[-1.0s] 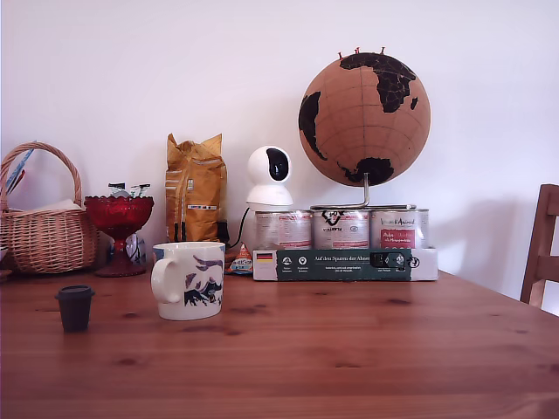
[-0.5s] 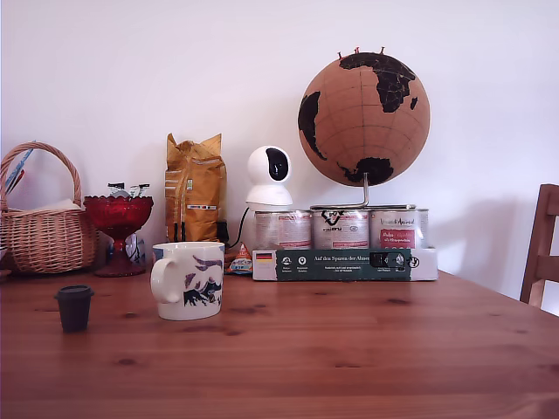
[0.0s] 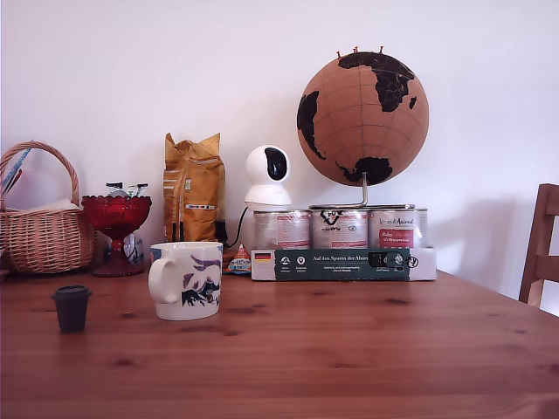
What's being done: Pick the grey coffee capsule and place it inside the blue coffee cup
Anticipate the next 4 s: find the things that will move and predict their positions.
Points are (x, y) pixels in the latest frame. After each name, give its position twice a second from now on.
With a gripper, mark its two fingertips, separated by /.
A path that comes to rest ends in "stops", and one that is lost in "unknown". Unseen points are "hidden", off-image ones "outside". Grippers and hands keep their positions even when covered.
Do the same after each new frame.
grey coffee capsule: (72, 308) (72, 308) (72, 308) (74, 308) (88, 271) (169, 163) (180, 190) hidden hidden
gripper: outside (2, 211)/(8, 210) (17, 319)/(50, 317) (68, 315)/(101, 315) (92, 274)/(112, 272) (174, 148)/(190, 142) (189, 191)/(206, 187) (181, 198)/(202, 195) (159, 171)/(165, 170)

